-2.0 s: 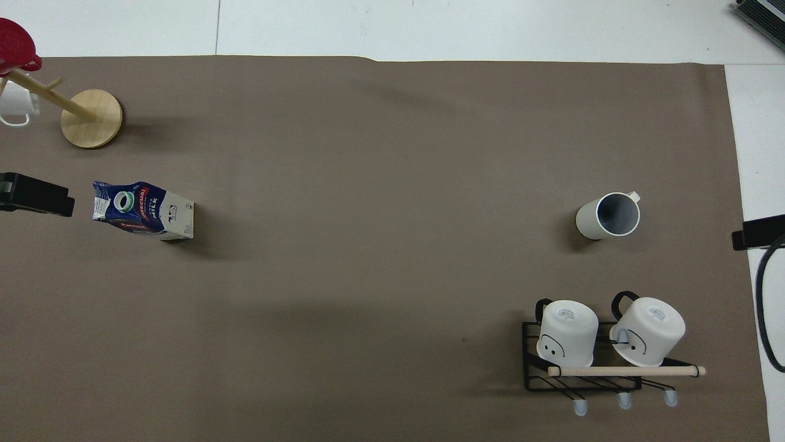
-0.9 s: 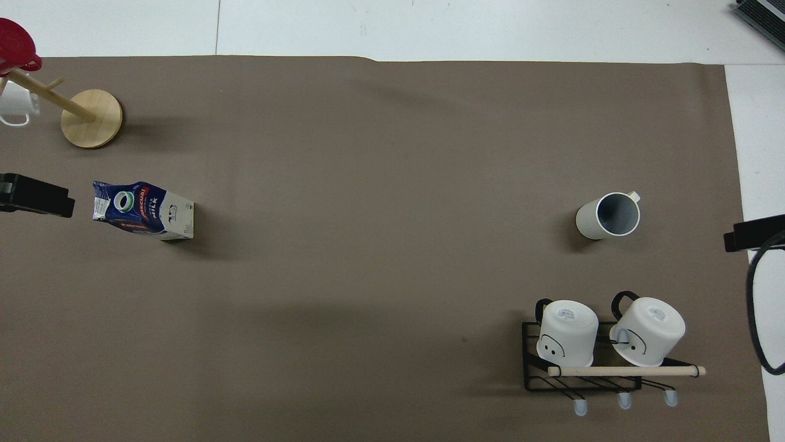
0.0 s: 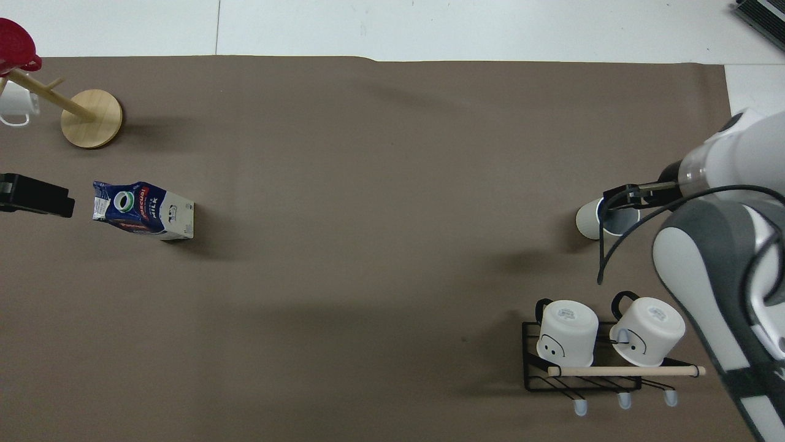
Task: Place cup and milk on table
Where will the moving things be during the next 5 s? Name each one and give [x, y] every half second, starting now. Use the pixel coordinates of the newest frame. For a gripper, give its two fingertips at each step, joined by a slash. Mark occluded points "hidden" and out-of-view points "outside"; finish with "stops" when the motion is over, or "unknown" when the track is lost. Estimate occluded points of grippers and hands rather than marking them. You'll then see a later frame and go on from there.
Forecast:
white cup with dark interior: [608, 216] [608, 216] [608, 216] [608, 216] [608, 213] [602, 204] [542, 207] hidden hidden hidden hidden
robot's right gripper: [662, 199]/[608, 202] [625, 205]/[578, 209] [614, 212]/[569, 216] [604, 214]/[576, 216] [590, 214]/[588, 214] [583, 203]/[581, 203] [533, 203]/[531, 204] [453, 213]/[450, 213] [396, 227]/[394, 226] [397, 218]/[395, 218] [399, 221]/[397, 221]

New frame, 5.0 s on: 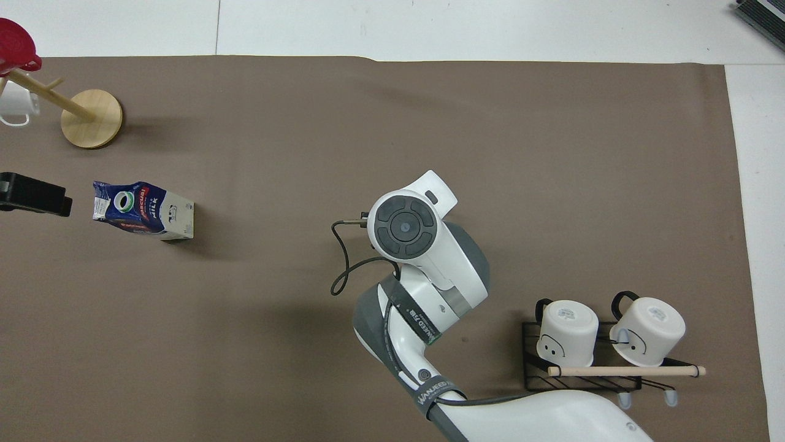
blue and white milk carton: [143, 211] [143, 211] [143, 211] [143, 211] [143, 211] [143, 211] [143, 211] [143, 210] [147, 206] [198, 202] [274, 204]
robot's left gripper: [57, 205]/outside [55, 205]/outside [56, 205]/outside [78, 199]/[6, 194] [116, 191]/[53, 187] [133, 192]/[76, 189] [141, 197]/[87, 195] [140, 200]/[98, 198] [136, 197]/[107, 196] [201, 193]/[172, 190] [278, 195]/[249, 196]
robot's right gripper: [399, 221]/[397, 221] [404, 222]/[397, 221] [425, 215]/[382, 211] [489, 215]/[435, 212] [559, 220]/[502, 219] [670, 218]/[608, 218] [759, 226]/[695, 228] outside/[745, 216] outside/[753, 222] outside/[750, 232] outside/[743, 238]

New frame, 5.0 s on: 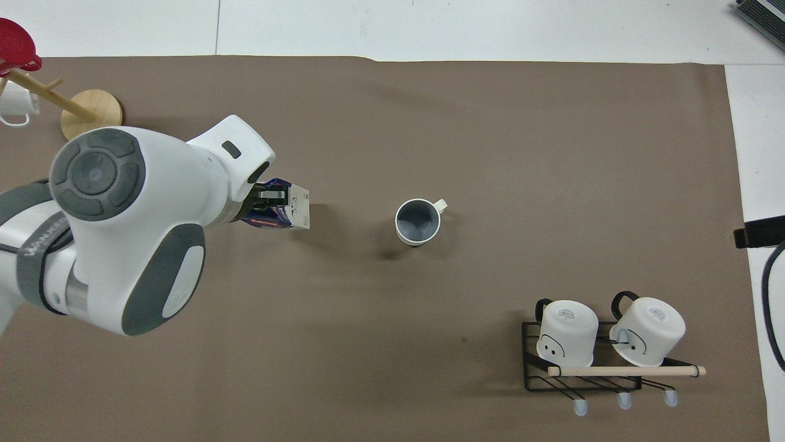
blue and white milk carton: [272, 204] [345, 206] [358, 201] stops
robot's left gripper: [277, 195]/[247, 196] [347, 200]/[320, 202] [356, 194]/[329, 196] [359, 193]/[331, 196] [373, 195]/[323, 200] [376, 192]/[322, 197] [295, 194]/[234, 198] [212, 202]/[148, 198] [109, 191]/[37, 184] [50, 187]/outside [47, 192]/outside

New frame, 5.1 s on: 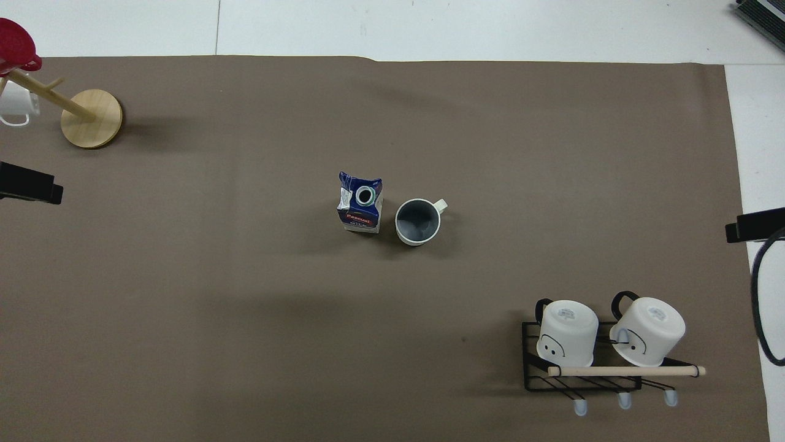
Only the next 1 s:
robot's left gripper: [47, 193]/outside [52, 210]/outside [52, 212]/outside

